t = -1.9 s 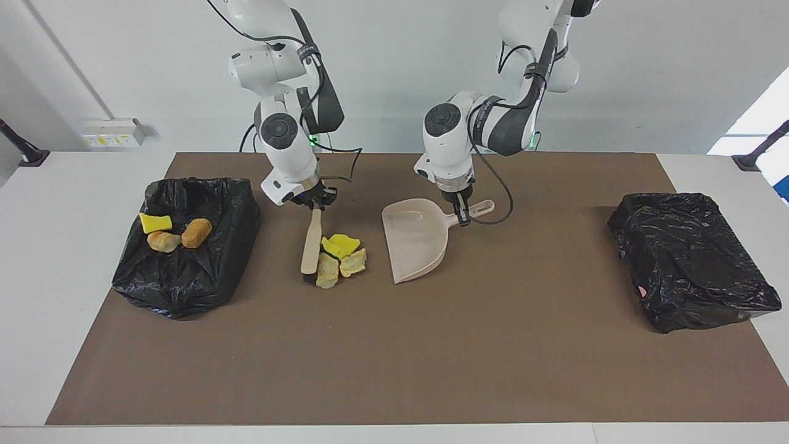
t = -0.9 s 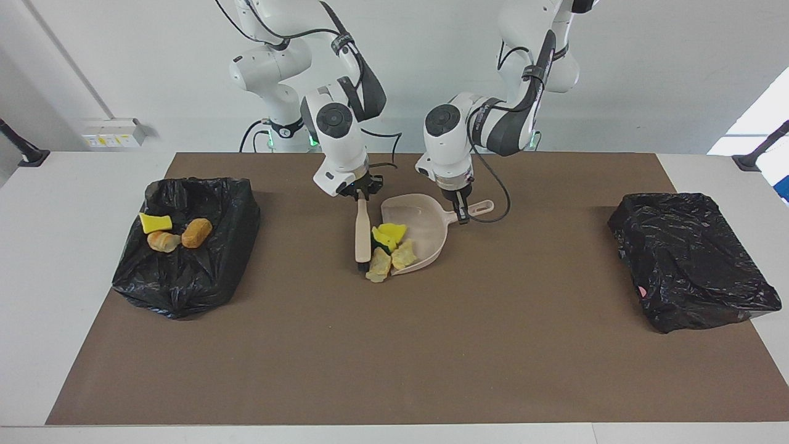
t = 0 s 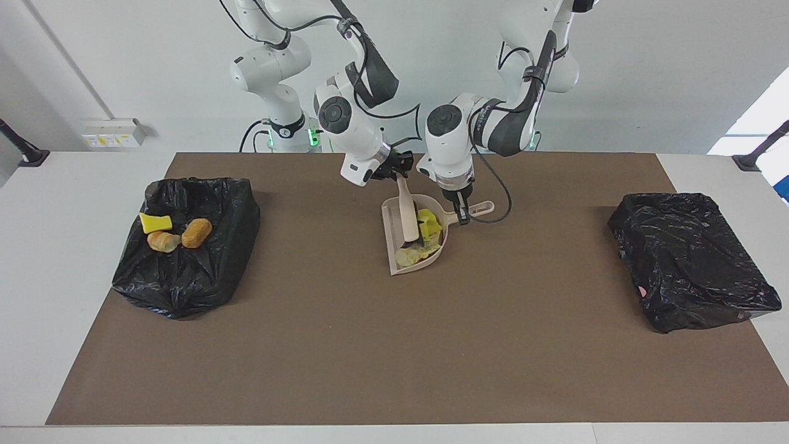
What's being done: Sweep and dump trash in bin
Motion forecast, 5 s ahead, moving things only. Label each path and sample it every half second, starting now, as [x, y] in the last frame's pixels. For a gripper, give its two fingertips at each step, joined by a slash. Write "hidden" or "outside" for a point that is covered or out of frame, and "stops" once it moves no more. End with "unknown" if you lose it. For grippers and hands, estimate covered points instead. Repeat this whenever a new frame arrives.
beige hand brush: [407, 211] [386, 200] [367, 191] [368, 189] [384, 186] [412, 182] [423, 180] stops
beige dustpan: [422, 232] [422, 234] [422, 234] [444, 237] [494, 237] [568, 234] [634, 228] [688, 221] [725, 222] [737, 225] [744, 222]
yellow sponge: [428, 222] [419, 222] [422, 222] [445, 224] [494, 223] [567, 218] [629, 210] [681, 202] [716, 206] [727, 212] [726, 214]
yellow and green sponge: [428, 232] [408, 231] [402, 232] [425, 234] [477, 233] [553, 229] [619, 223] [674, 217] [707, 218] [710, 225] [687, 229]
oblong pastry piece: [409, 257] [396, 254] [401, 254] [422, 257] [477, 257] [561, 255] [633, 249] [692, 243] [719, 244] [716, 251] [698, 258]
pale bread piece: [429, 248] [425, 244] [427, 245] [450, 248] [504, 247] [586, 243] [655, 234] [711, 226] [746, 230] [747, 237] [728, 243]
robot's left gripper: [461, 215]/[464, 224] [459, 217]/[461, 226] [460, 220]/[462, 229] [479, 226]/[481, 236] [542, 220]/[545, 230] [625, 213]/[632, 223] [685, 200]/[695, 210] [741, 191]/[752, 200] outside outside outside
robot's right gripper: [397, 178]/[405, 175] [373, 167]/[382, 164] [353, 159]/[362, 157] [352, 155]/[361, 154] [378, 150]/[387, 150] [411, 150]/[420, 150] [419, 156]/[427, 155] [415, 156]/[434, 155] [405, 144]/[436, 144] [374, 138]/[409, 135] [320, 147]/[357, 139]

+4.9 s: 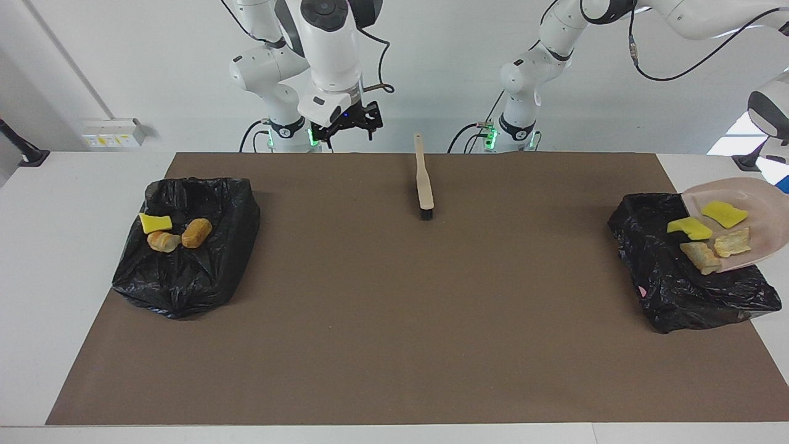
beige dustpan: [742, 223] [752, 217] [759, 217] [764, 215] [764, 210] [748, 219] [697, 242] [618, 257] [534, 277] [479, 284] [462, 278]
yellow sponge: [725, 215] [733, 211] [733, 220] [723, 224] [709, 220] [709, 220] hidden [709, 220] stops
pale bread piece: [732, 243] [704, 243] [710, 245] [714, 245] [714, 245] [714, 245] hidden [714, 245] stops
robot's left gripper: outside outside outside outside outside outside [763, 200]/[773, 211] [672, 226]/[680, 237] [561, 243]/[570, 252] [497, 237]/[509, 242] [462, 226]/[475, 228]
robot's right gripper: [331, 146]/[368, 138] [268, 158]/[307, 146] [217, 161]/[258, 149] [180, 158]/[224, 149] [150, 149]/[196, 143] [158, 146]/[205, 143] [170, 138]/[215, 138] [167, 134]/[213, 134] stops

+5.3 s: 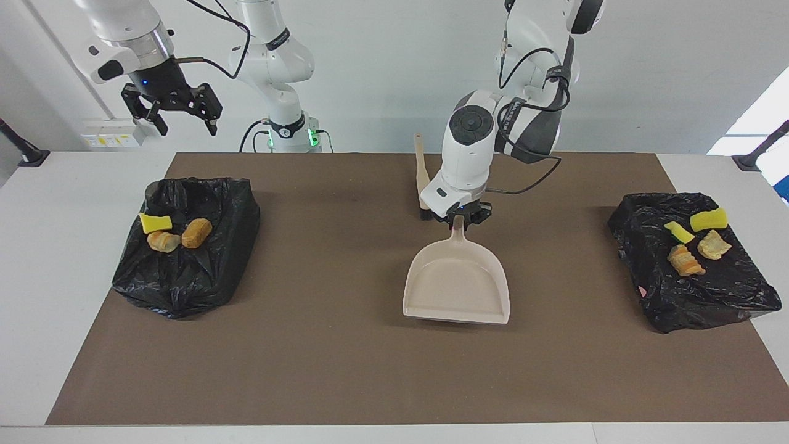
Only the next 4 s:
beige dustpan: [456, 274] [445, 277] [436, 285] [432, 286] stops
robot's left gripper: [451, 228]/[464, 229] [439, 232]/[452, 232] [430, 243]/[442, 244] [423, 245]/[442, 246] [419, 246]/[454, 248] [477, 240]/[517, 243] [556, 180]/[600, 184] [590, 140]/[638, 144] [605, 143]/[652, 147]

